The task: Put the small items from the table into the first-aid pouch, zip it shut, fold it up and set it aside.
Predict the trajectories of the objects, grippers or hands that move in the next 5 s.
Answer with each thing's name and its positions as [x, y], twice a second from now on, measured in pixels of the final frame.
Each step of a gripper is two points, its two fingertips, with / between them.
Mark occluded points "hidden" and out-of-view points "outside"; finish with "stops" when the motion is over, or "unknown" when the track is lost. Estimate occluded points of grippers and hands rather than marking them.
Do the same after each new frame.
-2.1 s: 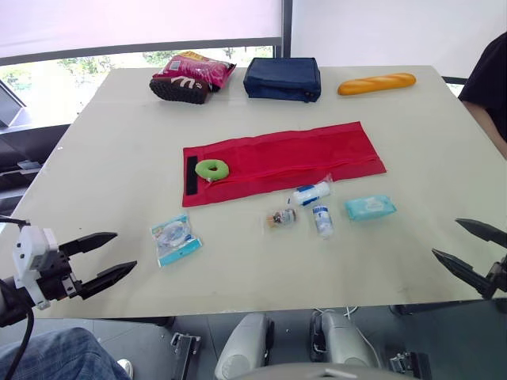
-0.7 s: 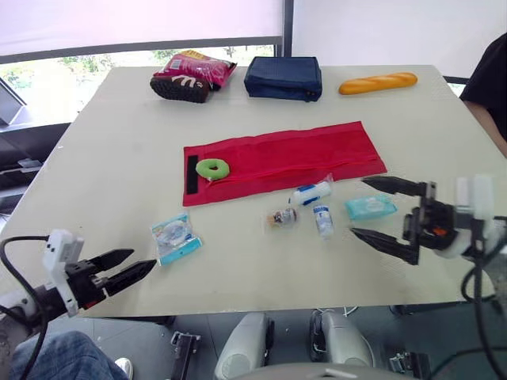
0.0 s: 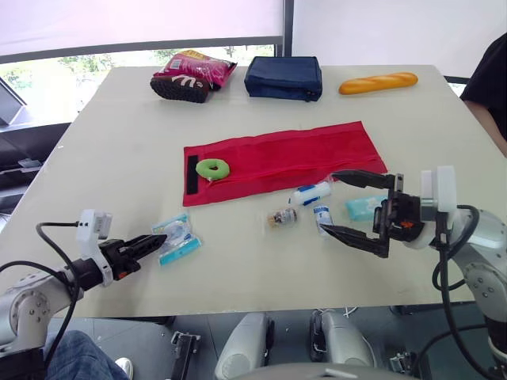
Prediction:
red fabric first-aid pouch: [281, 164] [281, 164] [280, 164] [277, 163] [273, 164] [270, 164] [268, 164] [268, 162] [275, 162] [288, 164] [297, 164]
clear and blue plastic packet: [176, 238] [182, 212] [254, 167] [285, 170] [292, 171] [298, 171] [300, 172] [299, 171] [290, 179] [275, 193] [262, 205]
large wrapped white bandage roll: [311, 193] [311, 193] [311, 193] [307, 192] [304, 192] stops
teal wet wipes pack: [370, 207] [370, 207] hidden [366, 206] [363, 204] stops
left gripper: [165, 235]/[167, 237] [178, 206]/[179, 208] [247, 163]/[248, 166] [271, 167]/[274, 171] [238, 164]/[247, 177] [206, 161]/[221, 183] [198, 163]/[212, 183] [207, 169]/[215, 179] [221, 173]/[225, 179] [237, 176]/[240, 181] [251, 180]/[252, 184]
right gripper: [331, 174]/[319, 226] [323, 168]/[309, 214] [301, 163]/[281, 189] [276, 166]/[267, 171] [286, 167]/[280, 170] [297, 167]/[293, 170] [301, 167]/[297, 169] [300, 166]/[296, 168] [290, 174]/[286, 176] [275, 187]/[271, 189] [260, 198]/[257, 200]

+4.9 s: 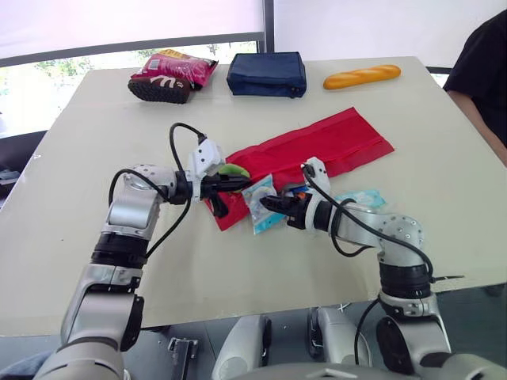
red fabric first-aid pouch: [298, 165] [295, 160] [285, 146] [284, 144] [289, 147] [296, 152] [301, 156] [304, 160] [303, 161] [306, 159] [312, 157]
clear and blue plastic packet: [264, 204] [255, 207] [252, 181] [257, 177] [259, 180] [261, 185] [265, 189] [268, 187] [262, 187] [264, 186] [275, 183]
small brown bottle in clear bag: [272, 218] [272, 218] [272, 218] [272, 218] [272, 218] [273, 218] [275, 219] [278, 219] [277, 220] [282, 220] [284, 226]
left gripper: [250, 179]/[252, 183] [253, 184]/[254, 187] [255, 180]/[257, 184] [261, 169]/[263, 172] [263, 170]/[264, 173] [264, 174]/[265, 177] [264, 177]/[265, 180] [262, 174]/[263, 177] [267, 177]/[268, 180] [277, 181]/[277, 183] [277, 183]/[278, 185]
right gripper: [262, 198]/[259, 200] [252, 196]/[249, 199] [258, 179]/[256, 182] [260, 173]/[258, 176] [260, 175]/[258, 178] [260, 178]/[257, 182] [260, 182]/[257, 185] [265, 184]/[262, 186] [265, 188]/[262, 191] [265, 186]/[263, 189] [275, 188]/[273, 192]

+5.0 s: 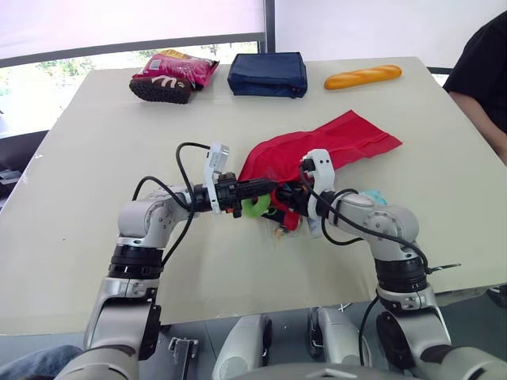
red fabric first-aid pouch: [312, 157] [312, 157] [312, 163] [296, 168] [279, 173] [265, 177] [257, 174] [258, 173] [260, 171] [260, 170] [263, 174]
clear and blue plastic packet: [275, 183] [275, 183] [262, 187] [241, 187] [220, 188] [201, 188] [193, 184] [193, 183] hidden hidden hidden
left gripper: [277, 183]/[278, 185] [276, 182]/[276, 184] [267, 180]/[268, 183] [244, 184]/[245, 187] [222, 188]/[223, 192] [201, 187]/[203, 195] [187, 165]/[194, 191] [212, 152]/[219, 181] [253, 162]/[262, 183] [257, 166]/[258, 169] [261, 174]/[262, 177]
right gripper: [275, 188]/[273, 192] [275, 188]/[273, 192] [269, 187]/[265, 190] [295, 193]/[291, 197] [321, 200]/[317, 204] [345, 203]/[339, 211] [365, 191]/[344, 221] [371, 189]/[347, 223] [376, 184]/[349, 219] [374, 181]/[347, 217] [367, 183]/[342, 219]

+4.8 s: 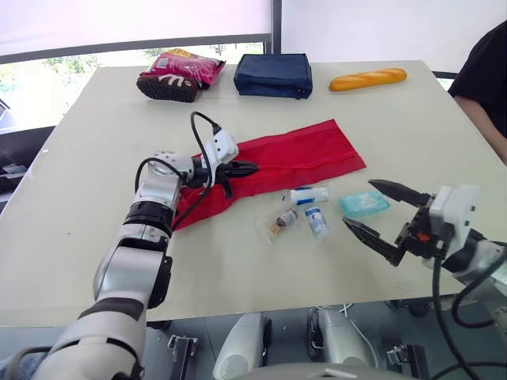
red fabric first-aid pouch: [260, 170] [268, 180] [259, 184] [252, 187] [254, 183] [255, 181] [255, 179] [258, 177] [261, 175] [264, 175] [268, 174]
large wrapped white bandage roll: [309, 195] [314, 202] [313, 203] [313, 204] [314, 203] [314, 203] [314, 203] [314, 203] [315, 202] [315, 199] [310, 196]
left gripper: [258, 166]/[259, 169] [265, 186]/[265, 189] [253, 186]/[253, 190] [243, 187]/[244, 190] [244, 185]/[245, 188] [243, 181]/[244, 186] [242, 177]/[244, 184] [245, 177]/[247, 182] [248, 177]/[251, 180] [252, 177]/[255, 180] [260, 177]/[262, 182]
right gripper: [368, 181]/[342, 218] [367, 185]/[342, 222] [367, 187]/[343, 223] [367, 189]/[342, 225] [363, 187]/[339, 224] [361, 185]/[337, 222] [360, 183]/[336, 221] [361, 187]/[340, 223] [352, 190]/[333, 222] [335, 195]/[321, 215] [324, 197]/[317, 205]

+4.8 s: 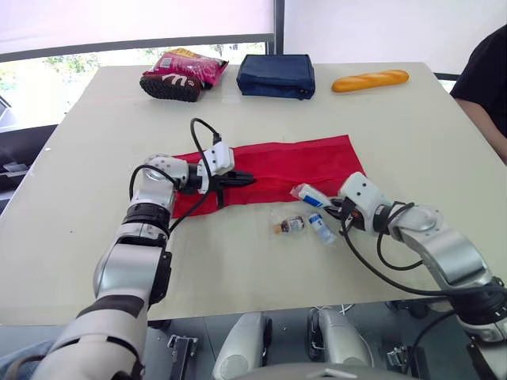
red fabric first-aid pouch: [265, 175] [271, 173] [278, 171] [283, 173] [287, 175] [291, 177] [296, 179] stops
large wrapped white bandage roll: [314, 197] [304, 194] [294, 191] [289, 186] [286, 182] [286, 180] [290, 183] [291, 186] [286, 180] [279, 171] [279, 170]
left gripper: [254, 177]/[257, 180] [268, 178]/[271, 183] [282, 180]/[285, 186] [286, 179]/[288, 184] [287, 176]/[289, 181] [289, 175]/[292, 180] [291, 180]/[294, 184] stops
right gripper: [330, 199]/[323, 207] [314, 194]/[308, 202] [299, 189]/[294, 197] [292, 187]/[287, 193] [286, 185]/[282, 190] [286, 177]/[276, 191] [299, 176]/[279, 197] [306, 191]/[295, 201] [300, 193]/[296, 196] [288, 183]/[285, 186] [293, 182]/[287, 190]

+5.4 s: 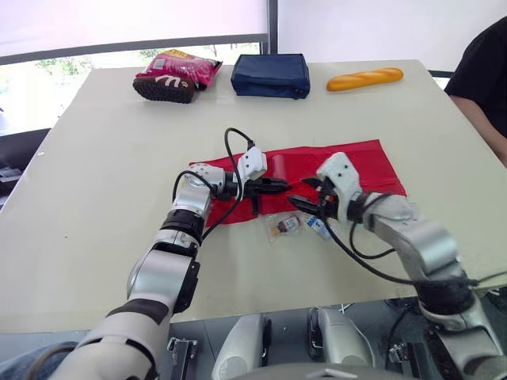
small roll with blue and white label: [322, 227] [324, 228] [325, 228] [326, 229] [326, 226] [322, 212] [318, 198] [314, 185] [310, 177] [308, 175] [306, 173]
left gripper: [288, 183]/[292, 187] [288, 184]/[292, 188] [289, 185]/[292, 189] [290, 186]/[293, 190] [291, 186]/[294, 191] [293, 186]/[296, 191] [295, 186]/[298, 191] [297, 186]/[301, 191] stops
right gripper: [301, 180]/[287, 197] [394, 199]/[370, 233] [386, 206]/[363, 240] [378, 213]/[356, 247] [368, 218]/[348, 249] [349, 210]/[335, 228] [330, 203]/[322, 208] [321, 191]/[315, 196] [316, 185]/[310, 191] [318, 188]/[306, 196] [318, 190]/[303, 199]

